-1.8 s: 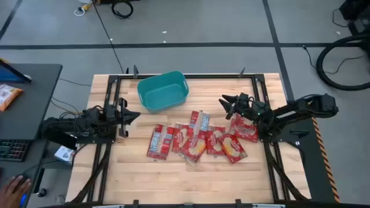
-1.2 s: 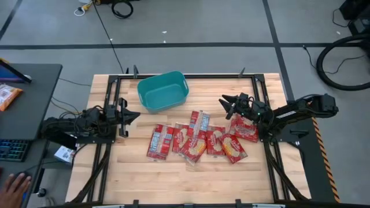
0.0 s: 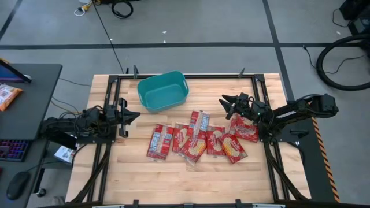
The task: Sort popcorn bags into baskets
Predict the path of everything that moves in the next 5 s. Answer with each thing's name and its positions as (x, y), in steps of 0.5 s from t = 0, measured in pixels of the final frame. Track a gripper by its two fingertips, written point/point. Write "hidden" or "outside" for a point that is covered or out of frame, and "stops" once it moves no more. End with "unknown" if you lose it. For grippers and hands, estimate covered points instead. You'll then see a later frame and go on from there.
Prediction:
robot's left gripper: (140, 113)/(140, 114) (140, 113)/(140, 114) (140, 113)/(140, 114) (140, 113)/(140, 114) (139, 112)/(139, 113) (135, 109)/(135, 109) (144, 109)/(144, 110) (146, 107)/(146, 112) stops
robot's right gripper: (219, 99)/(222, 95) (219, 99)/(222, 95) (219, 99)/(222, 95) (219, 99)/(222, 95) (217, 97)/(219, 92) (209, 99)/(209, 93) (212, 99)/(215, 93) (210, 128)/(212, 122) (213, 147)/(217, 142) (225, 154)/(229, 148) (224, 156)/(230, 148)

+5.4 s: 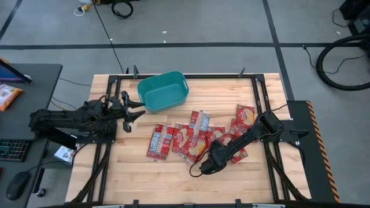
red popcorn bag: (234, 148) (236, 146) (216, 138) (195, 129) (171, 116) (162, 97) (164, 98) stops
robot's left gripper: (145, 104)/(146, 111) (145, 104)/(146, 111) (146, 108)/(146, 114) (142, 110)/(142, 117) (140, 109)/(139, 115) (138, 106)/(137, 113) (138, 107)/(137, 114) (139, 109)/(138, 115) (139, 109)/(139, 116) (147, 122)/(146, 128) (150, 137)/(149, 142)
robot's right gripper: (228, 154)/(234, 148) (233, 152)/(235, 149) (227, 145)/(228, 145) (200, 134)/(200, 133) (178, 121)/(178, 120) (170, 99)/(169, 98) (169, 96)/(168, 94) (167, 101)/(166, 95) (170, 133)/(169, 126) (174, 145)/(171, 137) (173, 146)/(169, 140)

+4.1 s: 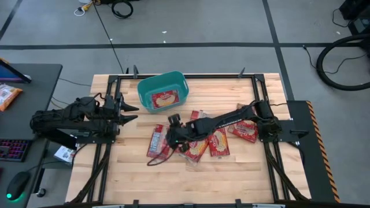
red popcorn bag with blue label: (160, 142) (160, 142) (160, 142) (160, 142) (162, 142) (164, 142) (167, 138) (169, 133) (172, 131) (171, 129) (171, 126)
robot's left gripper: (139, 109)/(139, 116) (147, 128)/(146, 134) (150, 136)/(150, 142) (154, 136)/(154, 142) (162, 138)/(162, 143) (164, 137)/(164, 143) (164, 138)/(163, 144) (163, 130)/(162, 139) (163, 128)/(161, 140) (163, 131)/(162, 136) (166, 125)/(166, 126)
robot's right gripper: (172, 136)/(170, 130) (175, 146)/(171, 138) (173, 146)/(169, 140) (174, 145)/(170, 139) (176, 145)/(172, 139) (172, 145)/(169, 142) (172, 142)/(171, 141) (175, 135)/(175, 135) (175, 132)/(175, 132) (169, 135)/(169, 135) (173, 121)/(174, 116)

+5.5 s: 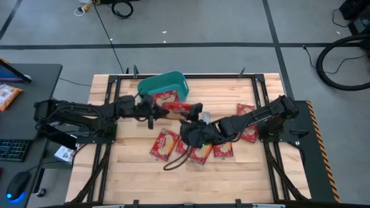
red popcorn bag with blue label: (176, 110) (170, 92) (165, 88) (165, 91) (164, 95) stops
robot's left gripper: (170, 110)/(170, 111) (164, 92)/(164, 93) (161, 89)/(161, 89) (159, 88)/(162, 89) (158, 81)/(163, 84) (168, 105)/(165, 113) (165, 135)/(162, 143) (158, 135)/(157, 142) (164, 133)/(164, 140) (175, 135)/(175, 142) (185, 138)/(185, 146)
robot's right gripper: (180, 119)/(181, 113) (183, 120)/(184, 114) (182, 121)/(183, 115) (182, 123)/(183, 117) (182, 124)/(182, 118) (183, 132)/(183, 126) (189, 137)/(190, 131) (188, 147)/(188, 141) (205, 159)/(203, 154) (209, 160)/(207, 155) (209, 157)/(207, 152)

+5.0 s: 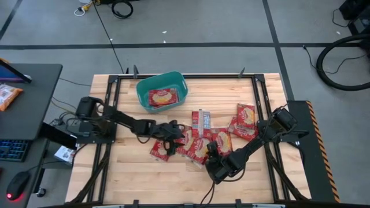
red popcorn bag: (200, 150) (199, 150) (197, 151) (190, 147) (183, 143) (177, 139) (173, 137) (171, 135) (171, 116) (169, 97) (168, 89)
robot's left gripper: (185, 138)/(185, 146) (189, 144)/(189, 151) (186, 145)/(186, 152) (175, 131)/(175, 140) (166, 131)/(166, 139) (168, 131)/(167, 141) (168, 135)/(167, 142) (167, 139)/(167, 140) (160, 116)/(161, 118) (160, 96)/(160, 97) (161, 90)/(161, 91)
robot's right gripper: (209, 157)/(207, 152) (205, 155)/(203, 150) (200, 154)/(200, 153) (195, 153)/(194, 152) (185, 141)/(185, 140) (182, 138)/(181, 137) (175, 143)/(175, 142) (175, 143)/(175, 139) (188, 128)/(190, 123) (193, 132)/(194, 127) (194, 134)/(196, 129)

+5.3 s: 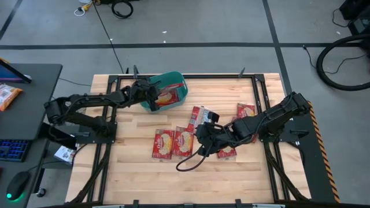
robot's left gripper: (162, 90)/(162, 92) (161, 90)/(163, 97) (149, 80)/(152, 86) (154, 81)/(157, 87) (168, 118)/(167, 126) (170, 129)/(168, 136) (174, 131)/(173, 138) stops
robot's right gripper: (194, 134)/(196, 129) (194, 134)/(195, 129) (194, 134)/(195, 129) (194, 132)/(195, 127) (196, 135)/(197, 131) (198, 139)/(199, 134) (208, 142)/(209, 138) (229, 135)/(231, 131) (236, 129)/(241, 124) (239, 127)/(243, 123) (240, 125)/(240, 125)

